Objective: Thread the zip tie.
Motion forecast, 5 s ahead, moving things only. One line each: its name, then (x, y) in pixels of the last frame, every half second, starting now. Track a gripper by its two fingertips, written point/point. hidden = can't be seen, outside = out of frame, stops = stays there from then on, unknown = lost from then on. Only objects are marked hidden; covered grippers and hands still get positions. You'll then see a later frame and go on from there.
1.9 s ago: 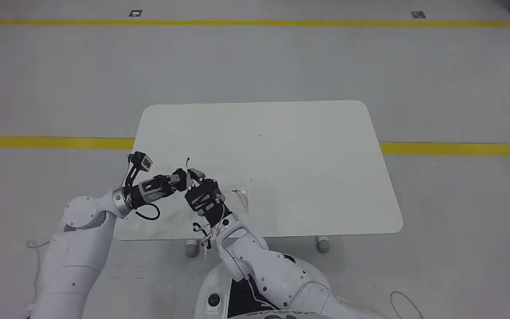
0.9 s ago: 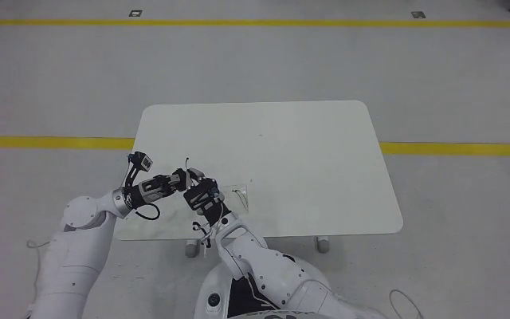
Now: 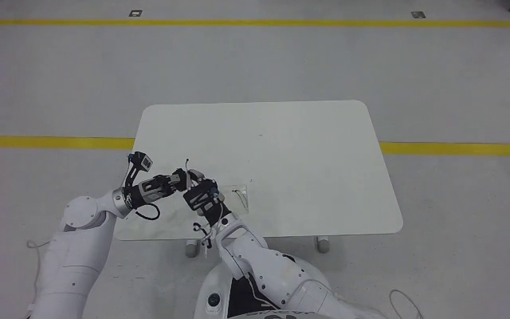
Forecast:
robot's right gripper: (186, 171)/(187, 171) (189, 170)/(189, 169) (186, 170)/(186, 169) (185, 170)/(186, 170) (184, 171)/(184, 171) (184, 172)/(184, 171) (189, 173)/(189, 173) (188, 175)/(188, 174) (188, 175)/(188, 174) (178, 188)/(211, 168) (178, 198)/(222, 167)

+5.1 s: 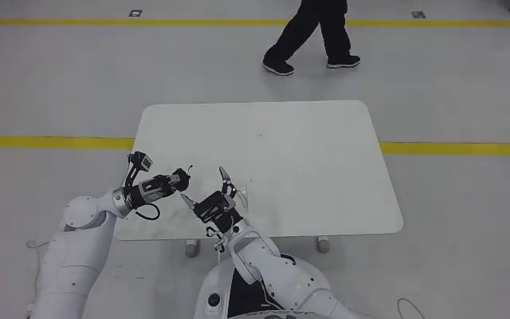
black zip tie: (187, 177) (183, 170) (179, 163) (177, 158) (177, 157) (177, 157) (177, 157) (177, 157) (177, 159) (181, 161) (184, 163)
black plastic part: (182, 179) (180, 176) (177, 172) stops
robot's left gripper: (188, 175)/(188, 175) (180, 167)/(179, 167) (181, 165)/(181, 165) stops
robot's right gripper: (179, 197)/(222, 166) (187, 196)/(216, 156) (186, 200)/(210, 157) (190, 197)/(218, 156) (187, 195)/(217, 153) (186, 183)/(200, 162) (186, 175)/(194, 163) (185, 171)/(189, 164) (187, 166)/(187, 166) (190, 166)/(190, 165) (194, 167)/(194, 166)

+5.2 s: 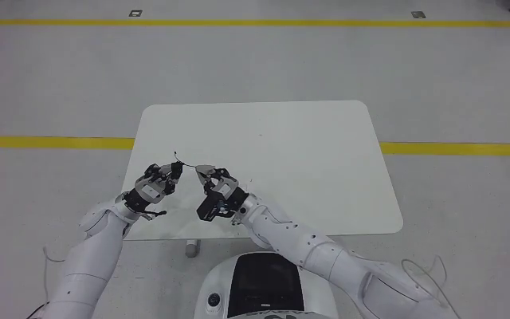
black zip tie: (186, 164) (189, 165) (191, 166) (193, 167) (193, 168) (194, 170) (194, 171) (196, 170) (199, 169) (201, 168) (197, 171)
robot's right gripper: (195, 167)/(196, 166) (198, 168)/(198, 167) (200, 169)/(200, 168) (201, 170)/(201, 170) (202, 172)/(202, 171) (202, 173)/(202, 173) (201, 175)/(202, 174) (200, 178)/(200, 178) (201, 181)/(202, 180) (199, 189)/(214, 166) (223, 187)/(254, 153)

